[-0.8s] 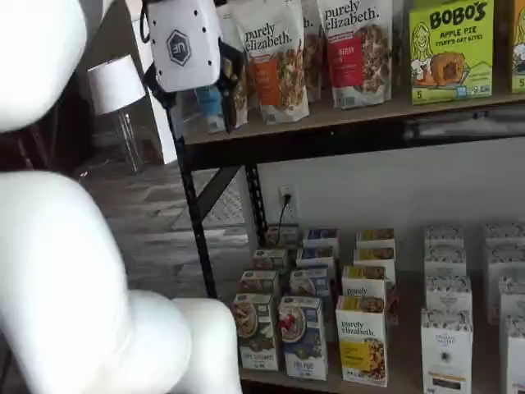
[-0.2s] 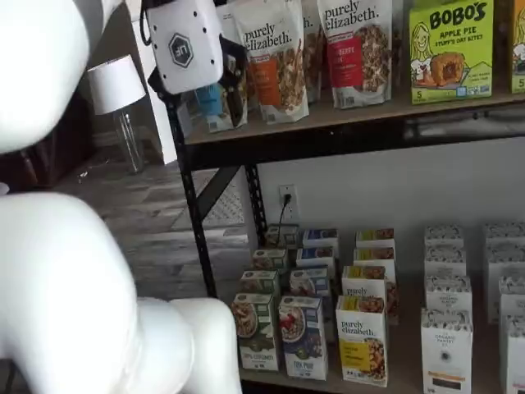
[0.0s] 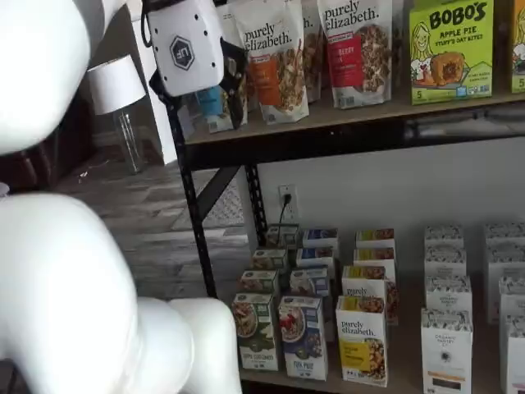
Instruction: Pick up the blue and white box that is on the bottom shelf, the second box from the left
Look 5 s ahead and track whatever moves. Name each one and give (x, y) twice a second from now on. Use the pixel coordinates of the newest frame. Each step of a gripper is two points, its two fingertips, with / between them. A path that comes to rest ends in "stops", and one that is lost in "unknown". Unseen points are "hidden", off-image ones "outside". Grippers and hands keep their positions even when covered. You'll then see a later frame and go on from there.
gripper: (188, 131)/(235, 120) (193, 149)/(238, 140) (202, 177)/(245, 172) (214, 204)/(255, 200) (224, 229)/(264, 228) (232, 255)/(270, 255) (233, 276)/(270, 277) (233, 290)/(269, 292) (234, 303)/(269, 305) (235, 314)/(269, 315) (236, 318)/(269, 319)

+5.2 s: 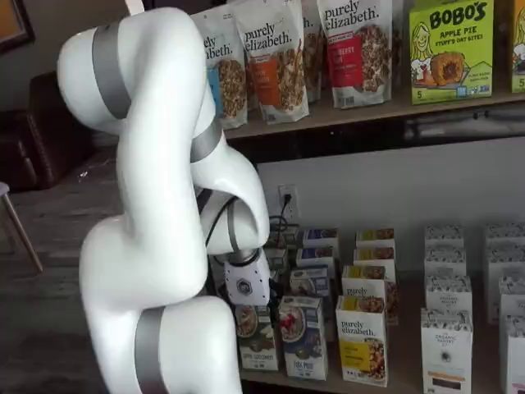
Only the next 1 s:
gripper: (242, 319)/(274, 320) (254, 318)/(285, 319) (262, 316)/(292, 316)

